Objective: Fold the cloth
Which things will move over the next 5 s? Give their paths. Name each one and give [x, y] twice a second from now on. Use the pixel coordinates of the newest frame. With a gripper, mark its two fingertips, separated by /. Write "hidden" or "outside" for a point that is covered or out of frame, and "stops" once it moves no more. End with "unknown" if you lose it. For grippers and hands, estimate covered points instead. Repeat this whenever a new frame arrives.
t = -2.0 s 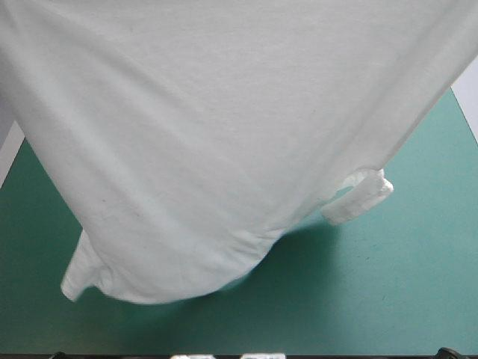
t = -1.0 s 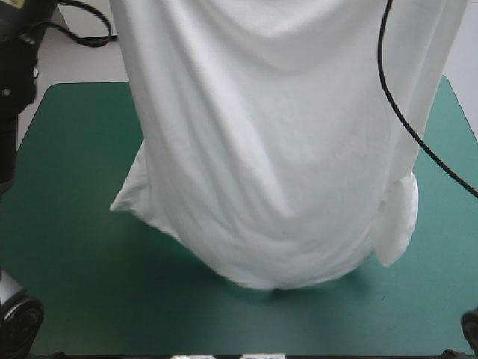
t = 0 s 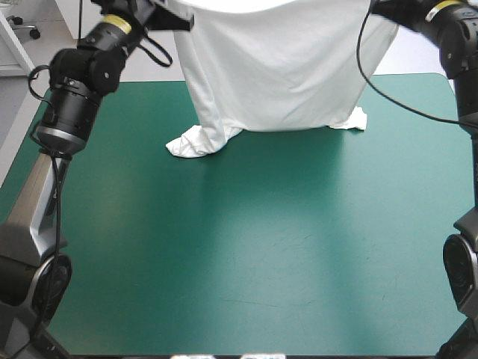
white T-shirt: [278, 67] [277, 136] [277, 188] [279, 210] [279, 222] [279, 227] stops
left gripper: [166, 2]/[170, 3] [181, 153]/[185, 155] [181, 268]/[185, 271] [166, 308]/[169, 311] [155, 303]/[166, 307] [139, 272]/[164, 278] [148, 296]/[173, 302] [157, 316]/[176, 322] [162, 317]/[167, 320] stops
right gripper: [389, 4]/[393, 4] [378, 146]/[382, 145] [373, 250]/[377, 249] [376, 292]/[380, 291] [379, 284]/[390, 283] [380, 221]/[409, 218] [381, 220]/[409, 218] [380, 224]/[408, 222] [366, 247]/[394, 246] [364, 287]/[391, 287] [365, 316]/[388, 316]

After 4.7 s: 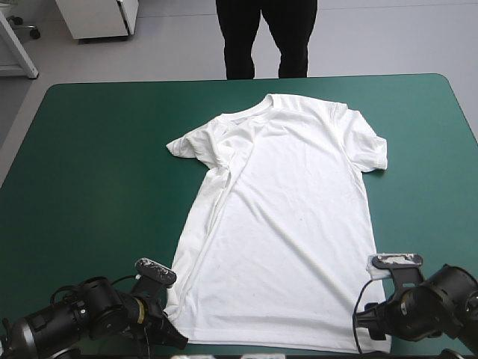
white T-shirt: [279, 227] [279, 227] [279, 225] [279, 181] [258, 97] [263, 114] [272, 114] [277, 95] [274, 92] [272, 108] [270, 123]
left gripper: [162, 315]/[166, 318] [162, 315]/[166, 318] [163, 311]/[167, 314] [162, 224]/[167, 227] [84, 31]/[92, 34] outside outside outside outside outside [155, 139]/[159, 141]
right gripper: [367, 308]/[394, 308] [364, 321]/[384, 322] [366, 327]/[370, 327] [372, 240]/[377, 240] [448, 64]/[455, 64] outside outside outside outside outside [360, 148]/[364, 147]

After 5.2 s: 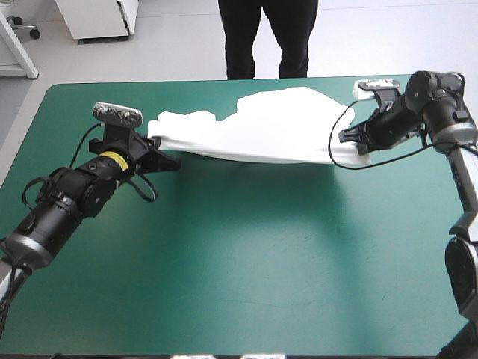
white T-shirt: [269, 131] [265, 159] [263, 200] [263, 215] [261, 220] stops
left gripper: [155, 139]/[159, 141] [158, 200]/[163, 202] [143, 274]/[147, 276] [140, 294]/[145, 296] [125, 267]/[151, 272] [139, 216]/[165, 221] [159, 162]/[182, 167] [175, 163]/[196, 166] [179, 168]/[187, 170] stops
right gripper: [360, 148]/[364, 147] [372, 202]/[376, 201] [378, 283]/[382, 283] [383, 315]/[386, 314] [386, 243]/[409, 242] [382, 207]/[409, 205] [376, 180]/[403, 178] [372, 173]/[397, 172] [368, 170]/[393, 169] [352, 169]/[376, 168] [339, 175]/[360, 174]

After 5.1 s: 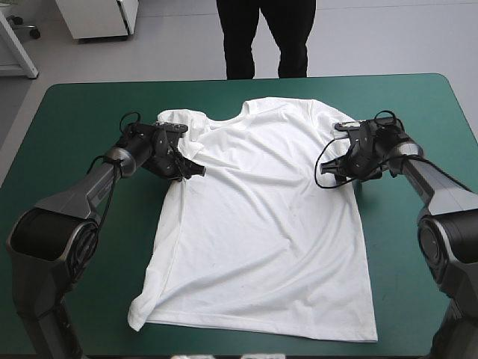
white T-shirt: [261, 221] [261, 221] [261, 215] [261, 200] [254, 132] [260, 141] [263, 113] [270, 124] [271, 155] [269, 185] [269, 206]
left gripper: [180, 169]/[184, 171] [178, 169]/[181, 171] [171, 157]/[175, 158] [158, 123]/[162, 124] [117, 72]/[123, 73] [130, 55]/[136, 57] [157, 50]/[162, 51] [177, 86]/[181, 88] [174, 162]/[177, 163] [169, 218]/[173, 219] [166, 249]/[170, 251]
right gripper: [336, 177]/[356, 176] [340, 176]/[350, 176] [347, 160]/[350, 160] [357, 120]/[360, 119] [401, 73]/[407, 73] [396, 58]/[401, 58] [378, 59]/[382, 59] [366, 94]/[370, 93] [368, 159]/[372, 159] [371, 221]/[375, 220] [376, 254]/[380, 254]

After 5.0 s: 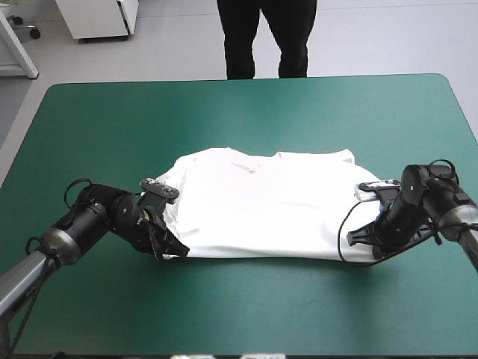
left gripper: [167, 249]/[170, 251] [154, 243]/[176, 244] [138, 163]/[160, 168] [132, 148]/[158, 153] [131, 142]/[158, 147] [131, 143]/[158, 148] [126, 144]/[154, 149] [123, 146]/[151, 150] [121, 148]/[148, 152] [120, 147]/[148, 152] [117, 155]/[143, 161]
right gripper: [376, 254]/[379, 254] [372, 256]/[392, 253] [388, 200]/[411, 196] [377, 211]/[400, 208] [377, 217]/[400, 217] [376, 219]/[390, 220] [376, 219]/[381, 220] [359, 212]/[363, 213] [339, 204]/[342, 204] [326, 212]/[330, 211] [320, 196]/[338, 193]

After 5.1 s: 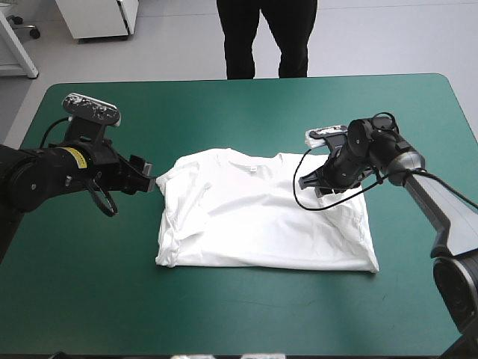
white T-shirt: [265, 211] [265, 211] [265, 211] [265, 211] [266, 211] [266, 211] [266, 211] [266, 211] [266, 212] [266, 207] [265, 195]
left gripper: [116, 156]/[142, 162] [112, 170]/[139, 173] [133, 218]/[158, 218] [151, 240]/[171, 240] [169, 244]/[178, 245] [180, 248]/[184, 249] [180, 248]/[184, 249] [180, 248]/[184, 249] [174, 248]/[178, 249] [165, 226]/[168, 228] [163, 202]/[167, 203]
right gripper: [319, 193]/[339, 190] [358, 176]/[380, 172] [384, 175]/[409, 172] [390, 192]/[416, 189] [380, 220]/[406, 218] [366, 251]/[390, 250] [359, 263]/[381, 263] [359, 262]/[364, 262] [365, 255]/[370, 255] [368, 228]/[372, 228] [366, 194]/[370, 194]

